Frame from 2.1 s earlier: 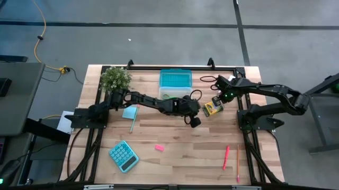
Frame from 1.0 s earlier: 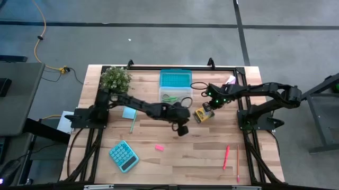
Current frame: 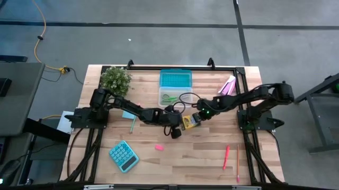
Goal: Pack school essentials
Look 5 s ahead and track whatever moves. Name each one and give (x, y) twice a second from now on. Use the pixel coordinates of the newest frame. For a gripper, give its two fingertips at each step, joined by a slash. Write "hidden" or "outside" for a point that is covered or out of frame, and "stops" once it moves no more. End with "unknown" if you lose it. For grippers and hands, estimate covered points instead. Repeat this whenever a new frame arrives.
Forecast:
robot's left gripper: (182, 123)/(182, 123) (179, 125)/(179, 125) (180, 125)/(180, 125) (180, 123)/(180, 123) (185, 123)/(185, 123) (190, 119)/(190, 119) (191, 118)/(191, 118) (192, 117)/(192, 117) (186, 120)/(186, 120) (185, 126)/(185, 126) (186, 125)/(186, 125)
robot's right gripper: (199, 119)/(199, 119) (196, 117)/(196, 117) (198, 118)/(198, 118) (198, 119)/(198, 119) (198, 119)/(198, 119) (198, 118)/(198, 118) (198, 117)/(198, 117) (199, 113)/(199, 113) (203, 113)/(203, 113) (204, 115)/(204, 115) (202, 117)/(202, 117)

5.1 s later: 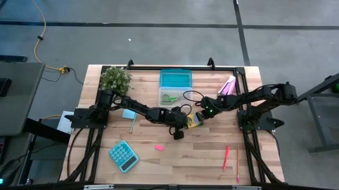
yellow and green crayon box: (193, 121) (194, 122) (194, 122) (193, 120) (192, 120) (189, 124) (188, 126) (188, 125) (188, 124) (189, 123) (191, 121)
robot's left gripper: (186, 125)/(186, 125) (190, 125)/(190, 125) (198, 121)/(198, 121) (197, 119)/(197, 119) (198, 116)/(198, 116) (199, 112)/(199, 112) (191, 117)/(191, 117) (180, 136)/(180, 136) (184, 130)/(184, 130) (187, 124)/(187, 124) (192, 115)/(192, 115)
robot's right gripper: (202, 118)/(202, 118) (201, 119)/(201, 119) (198, 120)/(198, 120) (197, 116)/(197, 116) (198, 114)/(198, 114) (199, 110)/(199, 110) (200, 110)/(200, 110) (197, 117)/(197, 117) (196, 120)/(196, 120) (195, 120)/(195, 120) (194, 123)/(194, 123)

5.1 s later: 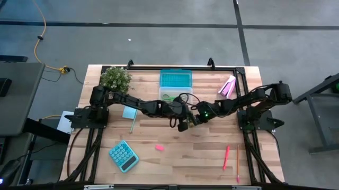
yellow and green crayon box: (191, 120) (191, 120) (190, 119) (190, 119) (190, 119) (190, 118) (190, 118) (190, 117) (189, 116) (188, 116) (184, 109)
robot's left gripper: (192, 115)/(192, 115) (192, 116)/(192, 116) (192, 115)/(192, 115) (192, 113)/(192, 113) (192, 114)/(192, 114) (192, 114)/(192, 114) (192, 114)/(192, 114) (192, 114)/(192, 114) (192, 113)/(192, 113) (189, 101)/(189, 103) (169, 79)/(171, 84)
robot's right gripper: (194, 122)/(194, 122) (192, 120)/(192, 120) (194, 113)/(194, 113) (191, 122)/(191, 122) (191, 127)/(192, 121) (188, 123)/(190, 116) (188, 122)/(189, 117) (188, 120)/(189, 118) (189, 119)/(189, 119) (189, 119)/(189, 119) (191, 111)/(191, 111)

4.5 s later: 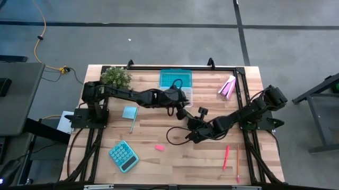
yellow and green crayon box: (188, 116) (184, 109) (180, 102) (176, 95) (174, 94) (172, 94) (173, 95) stops
robot's left gripper: (189, 101)/(189, 103) (169, 79)/(171, 84) (145, 82)/(146, 86) (137, 83)/(138, 86) stops
robot's right gripper: (189, 119)/(189, 119) (191, 111)/(191, 111) (184, 96)/(184, 96) (182, 91)/(182, 91) (181, 90)/(181, 90) (178, 92)/(178, 92) (179, 94)/(179, 94) (178, 95)/(182, 96) (182, 88)/(184, 87) (172, 89)/(172, 89) (175, 90)/(175, 90)

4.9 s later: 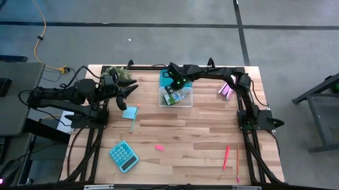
robot's left gripper: (137, 81)/(138, 85) (137, 81)/(138, 85) (137, 81)/(138, 85) (137, 81)/(138, 85) (138, 84)/(139, 88) (139, 88)/(139, 89) (139, 89)/(139, 89) (140, 87)/(141, 88) (131, 106)/(136, 112) (131, 123)/(137, 126) (132, 123)/(135, 125)
robot's right gripper: (173, 90)/(173, 90) (177, 92)/(177, 92) (178, 95)/(178, 95) (180, 90)/(180, 90) (190, 89)/(190, 89) (198, 90)/(198, 90) stops

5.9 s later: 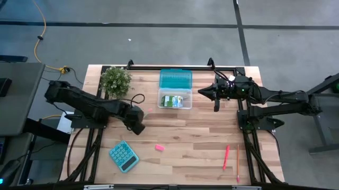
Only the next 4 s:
teal pencil with pink eraser cap: (141, 119) (150, 96) (147, 79) (155, 80) (166, 86) (177, 91) (175, 93) (174, 95) (174, 96)
robot's left gripper: (135, 126)/(135, 126) (151, 105)/(151, 105) (147, 81)/(147, 81) (150, 82)/(150, 82) (165, 85)/(165, 85) (170, 92)/(170, 92) (167, 93)/(167, 93) (166, 93)/(166, 94) (166, 90)/(166, 93)

